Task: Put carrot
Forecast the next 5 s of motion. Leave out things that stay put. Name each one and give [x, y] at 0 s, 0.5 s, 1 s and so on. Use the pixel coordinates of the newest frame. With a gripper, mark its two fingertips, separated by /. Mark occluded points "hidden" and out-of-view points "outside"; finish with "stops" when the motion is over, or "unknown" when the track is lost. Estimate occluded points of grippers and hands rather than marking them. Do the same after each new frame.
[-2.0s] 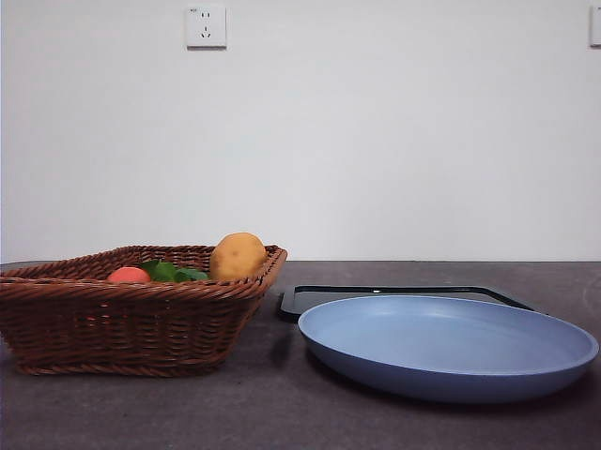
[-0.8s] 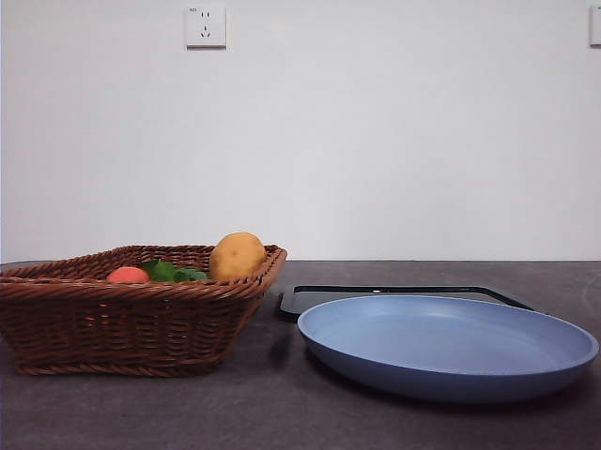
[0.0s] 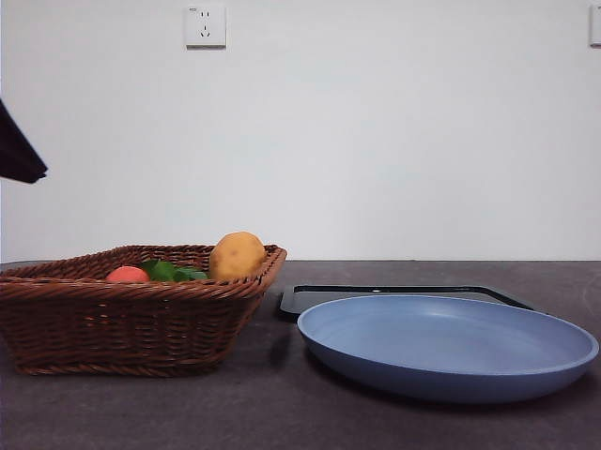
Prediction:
toy carrot with green leaves: [126, 288] [126, 288] [126, 288] [126, 288] [126, 288] [214, 164] [372, 167] [444, 230] [468, 247] [432, 253] [402, 277]
blue plate: [448, 347] [448, 347] [450, 343] [462, 290] [466, 272] [466, 273] [465, 273] [466, 278] [462, 273] [417, 271] [390, 291]
left gripper: [35, 180]/[46, 172] [43, 188]/[79, 150] [44, 191]/[83, 151] [67, 227]/[129, 201] [95, 281]/[152, 270] [172, 171]/[218, 161] [324, 176]/[370, 175] [392, 231]/[446, 238] [380, 151]/[432, 129] [347, 45]/[393, 2] outside
right gripper: outside [556, 300]/[564, 298] [559, 349]/[578, 362] [579, 295]/[594, 310] [586, 276]/[599, 293] [586, 277]/[599, 293] [585, 276]/[599, 293] [588, 279]/[599, 296] [576, 271]/[586, 282] [507, 266]/[518, 271] [464, 285]/[484, 292]

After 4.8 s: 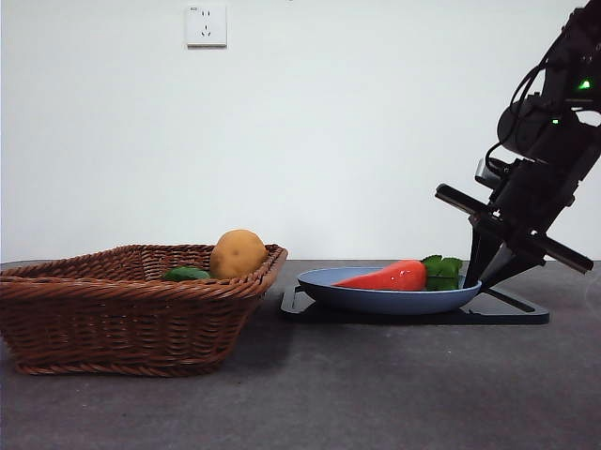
left gripper: outside [269, 7]/[305, 0] outside outside [71, 62]/[80, 61] outside outside outside outside outside outside
right gripper: [466, 287]/[477, 290] [463, 279]/[493, 292] [506, 156]/[513, 155] [521, 100]/[526, 100] [550, 67]/[556, 70] [591, 72]/[596, 79] stops

